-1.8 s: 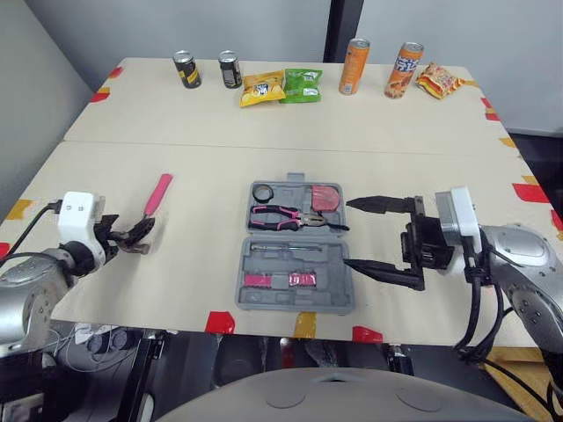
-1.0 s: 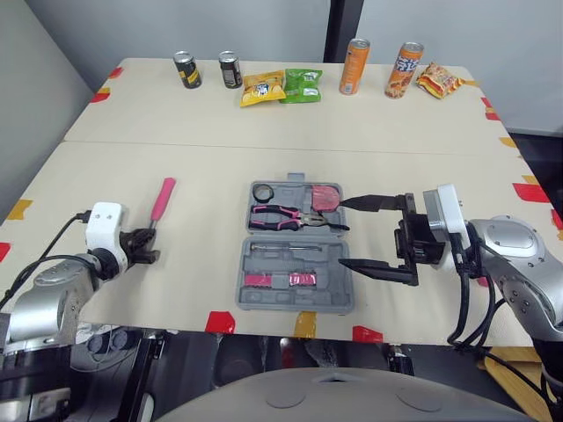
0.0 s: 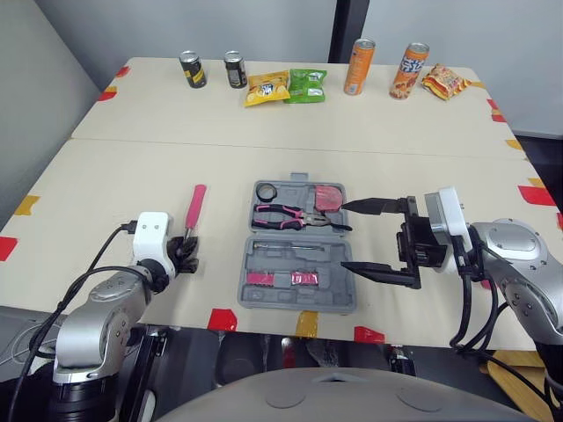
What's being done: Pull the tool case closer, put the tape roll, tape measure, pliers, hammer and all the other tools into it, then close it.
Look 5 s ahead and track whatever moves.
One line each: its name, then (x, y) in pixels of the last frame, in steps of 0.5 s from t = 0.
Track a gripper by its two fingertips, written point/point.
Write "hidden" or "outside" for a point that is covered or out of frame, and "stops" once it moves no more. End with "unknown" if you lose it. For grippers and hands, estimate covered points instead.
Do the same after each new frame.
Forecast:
pink-handled claw hammer: (189, 229) (189, 229) (189, 229) (190, 229) (189, 226) (177, 227) (181, 234) (185, 241) (187, 245) stops
left gripper: (182, 237)/(197, 238) (165, 198)/(182, 227) (176, 195)/(192, 216) (200, 215)/(176, 217) (195, 226)/(181, 227) (183, 231)/(178, 234) (185, 228)/(192, 232) (186, 224)/(207, 231) (187, 222)/(214, 228) (195, 209)/(219, 216) (201, 209)/(211, 212)
right gripper: (341, 206)/(340, 264) (340, 205)/(338, 262) (339, 198)/(335, 254) (338, 194)/(335, 250) (338, 195)/(336, 251) (339, 196)/(336, 251) (343, 199)/(340, 255) (347, 203)/(343, 260) (353, 201)/(349, 258) (355, 197)/(352, 256) (355, 196)/(353, 255)

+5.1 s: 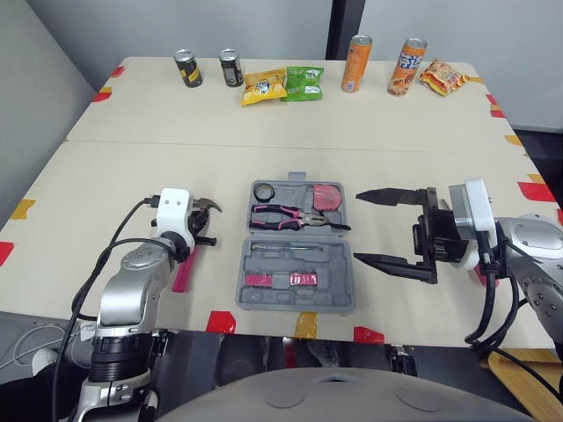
pink-handled claw hammer: (192, 244) (197, 236) (273, 239) (289, 251) (303, 261) stops
left gripper: (201, 210)/(208, 211) (225, 203)/(230, 207) (311, 230)/(312, 236) (324, 249)/(325, 255) (336, 263)/(335, 271) (339, 258)/(338, 269) (333, 244)/(333, 263) (311, 259)/(311, 266) (291, 231)/(291, 235) (268, 199)/(270, 204) (237, 198)/(249, 211)
right gripper: (355, 196)/(353, 255) (358, 198)/(356, 257) (421, 225)/(423, 282) (437, 232)/(438, 288) (450, 237)/(450, 293) (448, 236)/(447, 293) (448, 234)/(447, 291) (447, 232)/(446, 289) (427, 224)/(416, 269) (413, 218)/(391, 253) (439, 232)/(414, 262)

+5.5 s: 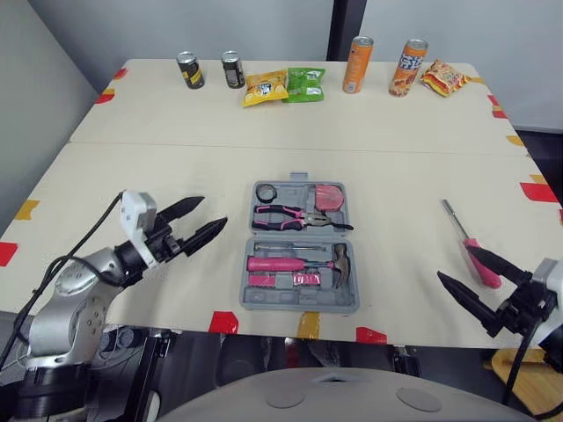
pink-handled screwdriver: (473, 247) (473, 247) (476, 248) (475, 252) (455, 255) (412, 261) (411, 258) (409, 257) (408, 255) (421, 258) (427, 268)
left gripper: (205, 197)/(228, 218) (261, 183)/(275, 219) (290, 194)/(296, 243) (295, 200)/(299, 252) (294, 200)/(299, 253) (282, 199)/(289, 250) (279, 199)/(288, 251) (280, 204)/(291, 264) (280, 208)/(295, 277) (257, 196)/(265, 256) (248, 210)/(249, 269)
right gripper: (466, 246)/(437, 272) (477, 207)/(451, 235) (485, 209)/(461, 233) (474, 235)/(451, 244) (451, 245)/(443, 248) (414, 248)/(401, 252) (425, 240)/(391, 246) (421, 243)/(391, 247) (418, 246)/(391, 248) (424, 263)/(410, 259) (424, 262)/(421, 273)

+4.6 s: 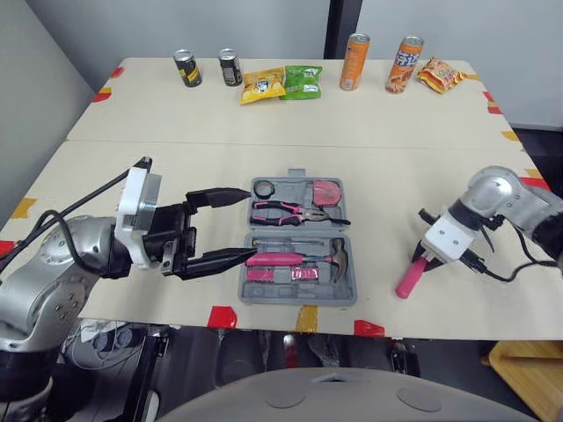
pink-handled screwdriver: (424, 258) (428, 270) (414, 267) (409, 266) (407, 264) (395, 248) (358, 242) (306, 274) (310, 293) (300, 295) (289, 291)
left gripper: (252, 193)/(258, 250) (247, 215)/(247, 273) (247, 215)/(245, 274) (247, 216)/(244, 274) (247, 216)/(244, 274) (238, 218)/(235, 275) (213, 226)/(211, 279) (187, 233)/(182, 285) (186, 238)/(179, 289) (187, 239)/(178, 292) (189, 242)/(180, 295)
right gripper: (426, 267)/(414, 262) (424, 261)/(422, 276) (413, 260)/(405, 265) (415, 259)/(394, 263) (413, 254)/(390, 259) (391, 237)/(382, 244) (353, 234)/(348, 245) (303, 269)/(301, 279) (301, 288)/(301, 297) (289, 290)/(289, 298) (278, 282)/(276, 299)

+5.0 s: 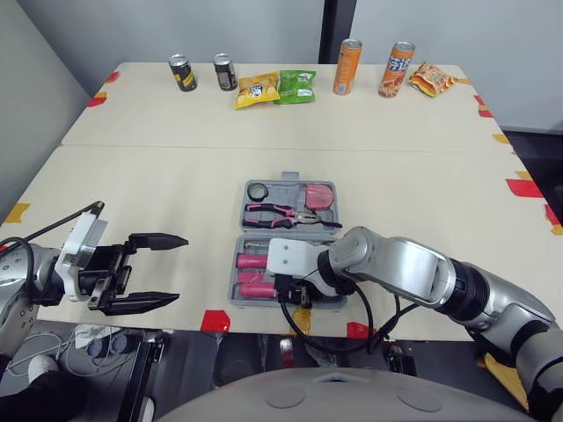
right gripper: (278, 282)/(276, 299) (259, 271)/(250, 298) (272, 266)/(265, 299) (273, 279)/(270, 294) (282, 288)/(281, 293) (283, 288)/(282, 292) (282, 286)/(281, 290) (275, 284)/(274, 288) (265, 283)/(264, 286) (256, 281)/(255, 285) (248, 279)/(247, 283)

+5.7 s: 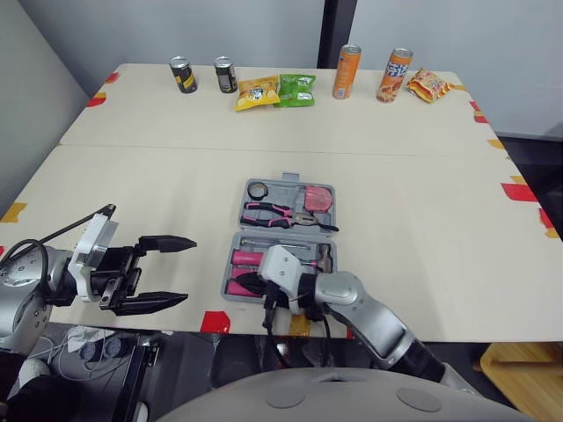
pink-handled claw hammer: (285, 260) (285, 260) (285, 260) (285, 260) (285, 260) (285, 260) (285, 260) (287, 262) (291, 268) (299, 284) (301, 290)
pink-handled screwdriver: (279, 291) (279, 291) (279, 291) (279, 291) (279, 291) (279, 291) (279, 291) (282, 293) (286, 300) (293, 319) (296, 326)
grey plastic tool case: (286, 241) (286, 241) (286, 241) (286, 241) (286, 241) (286, 241) (286, 241) (288, 243) (292, 248) (300, 262) (302, 267)
left gripper: (197, 244)/(188, 295) (188, 241)/(188, 283) (178, 239)/(188, 271) (182, 232)/(195, 258) (196, 222)/(207, 245) (209, 212)/(219, 232) (224, 216)/(224, 219) (238, 224)/(237, 227) (250, 234)/(250, 236) (256, 248)/(255, 250) (257, 252)/(256, 255)
right gripper: (236, 277)/(236, 280) (311, 273)/(304, 291) (386, 268)/(372, 302) (407, 257)/(391, 293) (391, 241)/(378, 270) (375, 225)/(365, 248) (359, 232)/(359, 235) (346, 235)/(346, 237) (337, 240)/(337, 243) (345, 255)/(345, 258) (347, 260)/(347, 263)

